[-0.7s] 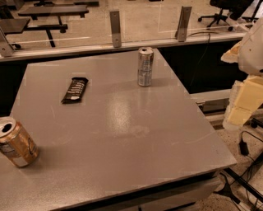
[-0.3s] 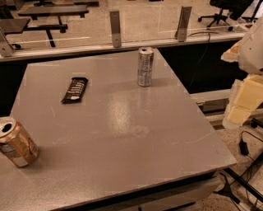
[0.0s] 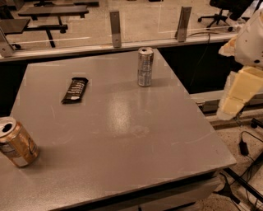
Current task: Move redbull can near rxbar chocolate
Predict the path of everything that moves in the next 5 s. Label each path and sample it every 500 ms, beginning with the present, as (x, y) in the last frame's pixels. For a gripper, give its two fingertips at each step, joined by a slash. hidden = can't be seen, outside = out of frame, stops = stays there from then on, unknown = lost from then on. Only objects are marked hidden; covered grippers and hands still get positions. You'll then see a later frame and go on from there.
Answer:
silver Red Bull can: (145, 67) (145, 67) (145, 67) (145, 67) (145, 67) (145, 67) (139, 65) (129, 62) (120, 59) (102, 61) (95, 67)
robot gripper: (223, 116)/(221, 52) (199, 94)/(208, 41) (177, 77)/(192, 36) (158, 71)/(175, 38) (147, 68)/(163, 41) (141, 67)/(154, 45) (132, 64)/(143, 47) (123, 60)/(131, 47) (114, 55)/(119, 48) (96, 58)/(101, 50) (89, 64)/(94, 56)

